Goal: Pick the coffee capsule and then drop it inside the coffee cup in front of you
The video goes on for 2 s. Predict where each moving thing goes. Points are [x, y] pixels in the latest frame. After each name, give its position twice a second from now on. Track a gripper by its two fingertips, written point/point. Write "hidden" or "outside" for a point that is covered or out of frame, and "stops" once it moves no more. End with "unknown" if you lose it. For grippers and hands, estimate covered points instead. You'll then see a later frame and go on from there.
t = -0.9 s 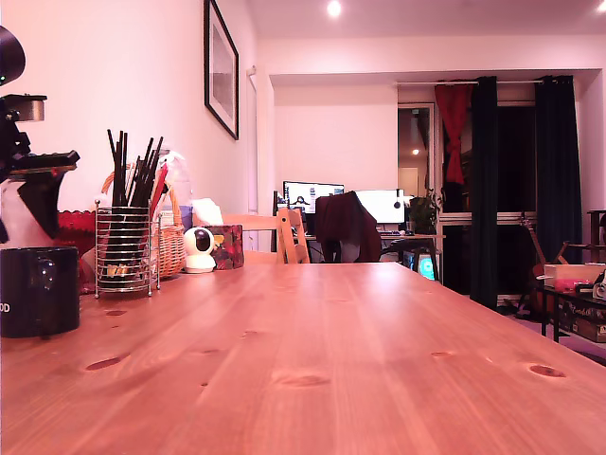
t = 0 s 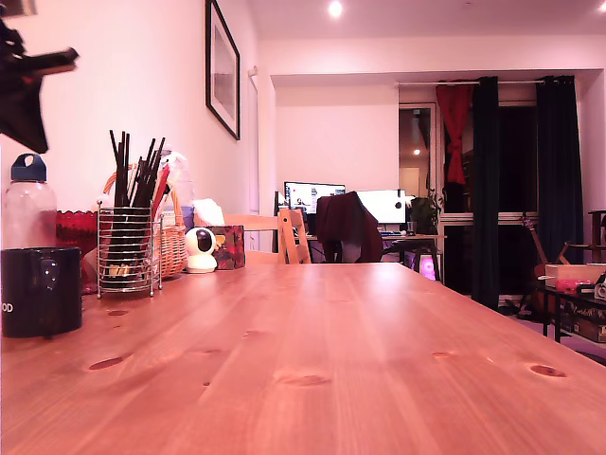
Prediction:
gripper: [40, 147]/[40, 147] [13, 144]/[14, 144] outside outside outside

